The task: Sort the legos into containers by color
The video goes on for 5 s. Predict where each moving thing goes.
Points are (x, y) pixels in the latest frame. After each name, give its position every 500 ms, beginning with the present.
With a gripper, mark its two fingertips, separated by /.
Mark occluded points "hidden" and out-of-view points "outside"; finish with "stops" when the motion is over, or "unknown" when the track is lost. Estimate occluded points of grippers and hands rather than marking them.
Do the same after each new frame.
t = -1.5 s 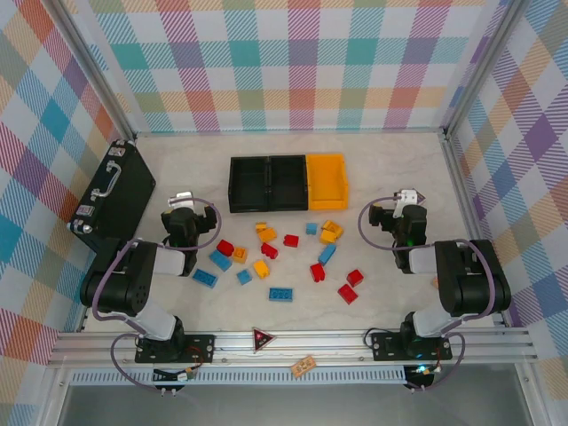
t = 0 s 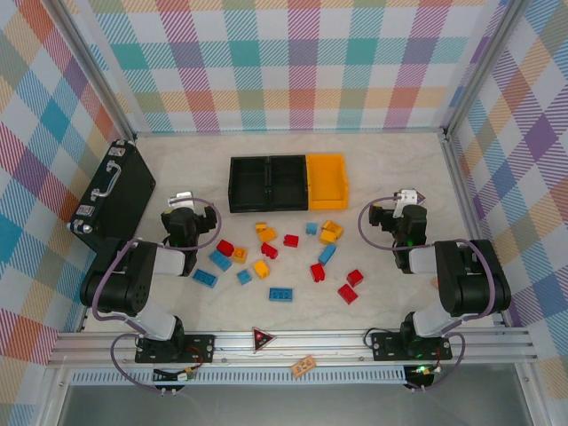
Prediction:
red lego brick: (355, 278) (355, 278) (355, 278) (355, 278) (355, 278) (355, 276) (355, 271) (353, 269) (354, 272) (355, 272) (338, 224)
robot's left gripper: (175, 210)/(205, 205) (171, 198)/(202, 193) (174, 203)/(197, 186) (224, 236)/(239, 228) (249, 259)/(266, 255) (251, 259)/(268, 256) stops
robot's right gripper: (378, 205)/(408, 206) (380, 191)/(410, 193) (378, 190)/(403, 202) (369, 239)/(384, 248) (349, 276)/(370, 281) (351, 272)/(366, 275) (349, 266)/(362, 268) (345, 264)/(365, 267) (347, 267)/(367, 269) (350, 269)/(363, 270) (333, 223)/(346, 224)

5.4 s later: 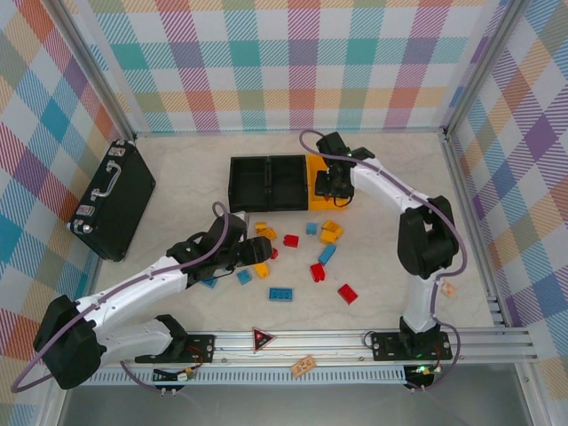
red lego brick: (327, 193) (325, 189) (320, 189) (320, 183) stops
long blue lego brick: (206, 280) (206, 280) (206, 280) (206, 280) (206, 280) (206, 280) (206, 280) (205, 276) (210, 251) (237, 203) (245, 196)
robot's left gripper: (251, 251)/(268, 248) (250, 247)/(267, 243) (248, 246)/(266, 242) (242, 249)/(260, 244) (219, 264)/(237, 256) (195, 286)/(214, 272) (194, 284)/(212, 268) (196, 286)/(205, 279) (211, 239)/(219, 234) (237, 194)/(245, 192) (241, 195)/(249, 193)
robot's right gripper: (323, 192)/(335, 193) (321, 187)/(333, 188) (318, 190)/(334, 191) (320, 185)/(338, 187) (316, 217)/(334, 219) (310, 246)/(328, 246) (306, 250)/(325, 251) (307, 250)/(325, 251) (306, 250)/(324, 250) (309, 247)/(327, 249) (310, 249)/(329, 250)

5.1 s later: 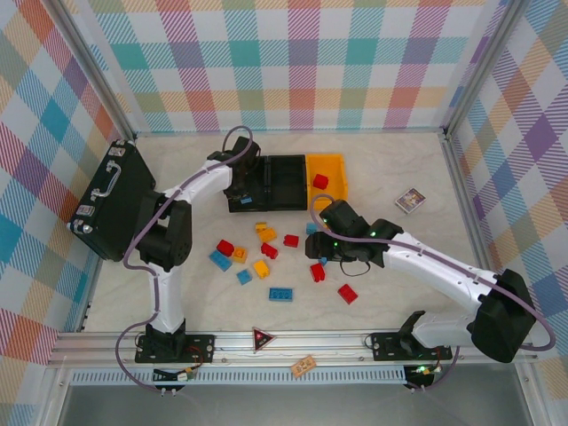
long blue lego brick: (327, 254) (327, 254) (327, 254) (327, 254) (327, 255) (328, 253) (297, 223) (261, 199) (254, 192) stops
robot's left gripper: (240, 195)/(250, 193) (239, 193)/(253, 189) (243, 203)/(258, 199) (242, 230)/(258, 227) (238, 243)/(254, 239) (238, 243)/(254, 238) (226, 261)/(241, 254) (219, 267)/(234, 259) (216, 272)/(231, 264) (215, 273)/(230, 264) (224, 266)/(240, 258)
robot's right gripper: (310, 249)/(329, 250) (311, 250)/(330, 252) (317, 251)/(338, 252) (319, 252)/(338, 255) (322, 254)/(331, 256) (324, 254)/(330, 255) (301, 219)/(306, 219) (258, 198)/(263, 198) (252, 190)/(257, 190) (253, 188)/(264, 188) (270, 192)/(285, 192)

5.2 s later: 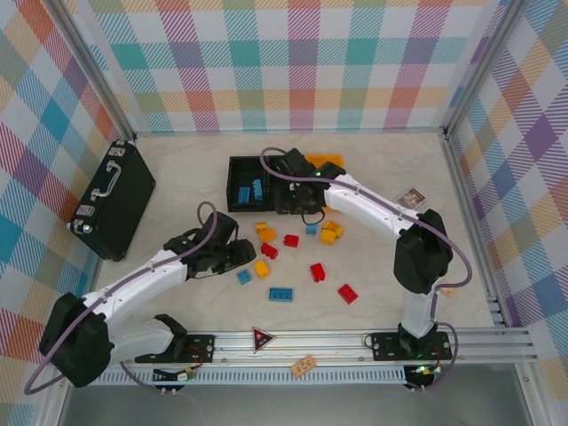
yellow lego brick: (328, 237) (328, 237) (327, 236) (327, 234) (327, 229) (303, 203) (289, 192) (284, 192) stops
robot's left gripper: (235, 261)/(251, 254) (258, 261)/(274, 257) (265, 263)/(281, 260) (265, 263)/(281, 260) (263, 261)/(279, 258) (251, 256)/(268, 252) (242, 260)/(259, 255) (239, 261)/(256, 255) (239, 262)/(256, 256) (246, 262)/(263, 257) (259, 268)/(276, 265)
robot's right gripper: (284, 207)/(300, 206) (316, 229)/(337, 231) (316, 232)/(336, 236) (321, 235)/(333, 238) (322, 228)/(333, 231) (298, 198)/(310, 200) (283, 189)/(294, 189) (279, 190)/(293, 190) (285, 187)/(301, 187) (302, 207)/(319, 207) (310, 253)/(329, 252)

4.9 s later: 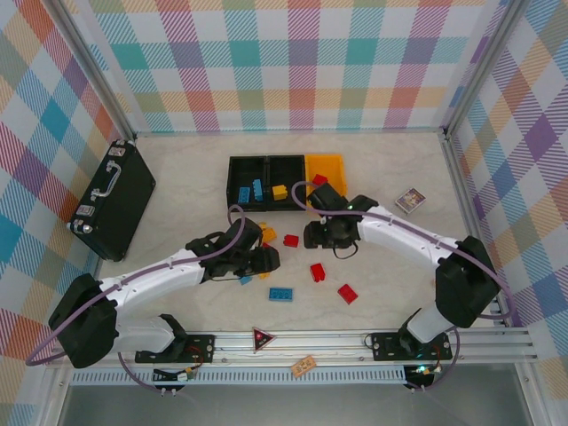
red lego brick: (318, 272) (318, 273) (321, 248) (323, 222) (323, 196) (320, 190) (318, 194) stops
robot's left gripper: (259, 265)/(276, 262) (257, 273)/(273, 270) (257, 273)/(273, 270) (260, 269)/(277, 265) (265, 260)/(281, 257) (263, 259)/(280, 255) (261, 259)/(277, 255) (247, 260)/(264, 256) (233, 255)/(252, 252) (229, 252)/(249, 252) (238, 253)/(246, 253)
robot's right gripper: (310, 243)/(329, 242) (308, 270)/(326, 269) (314, 271)/(323, 270) (317, 227)/(326, 227) (320, 194)/(329, 194) (317, 192)/(326, 193) (316, 190)/(329, 191) (316, 196)/(331, 198) (311, 237)/(327, 237) (305, 261)/(320, 261) (304, 260)/(319, 260)

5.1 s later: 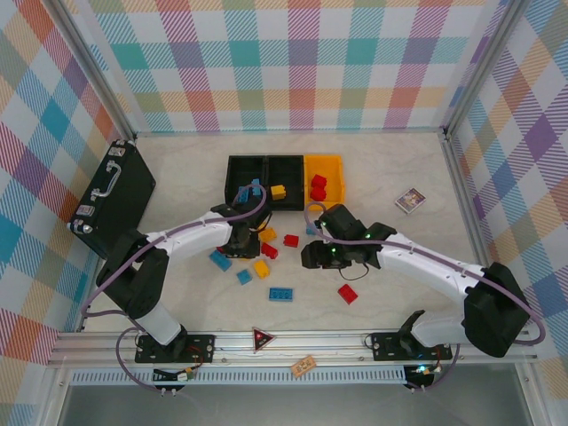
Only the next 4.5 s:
yellow lego brick: (242, 254) hidden hidden hidden hidden (280, 180) hidden hidden hidden (279, 178)
robot's left gripper: (239, 252)/(246, 252) (254, 234)/(261, 234) (275, 203)/(282, 202) (278, 174)/(285, 174) (280, 173)/(287, 173) (279, 175)/(293, 173) (279, 183)/(294, 182) (263, 228)/(278, 225) (260, 244)/(274, 241) (261, 248)/(275, 244)
robot's right gripper: (305, 261)/(319, 261) (307, 258)/(322, 258) (317, 258)/(332, 259) (319, 257)/(334, 259) (322, 257)/(337, 259) (323, 257)/(338, 259) (329, 263)/(347, 265) (339, 283)/(360, 284) (337, 298)/(353, 297) (335, 287)/(344, 286)

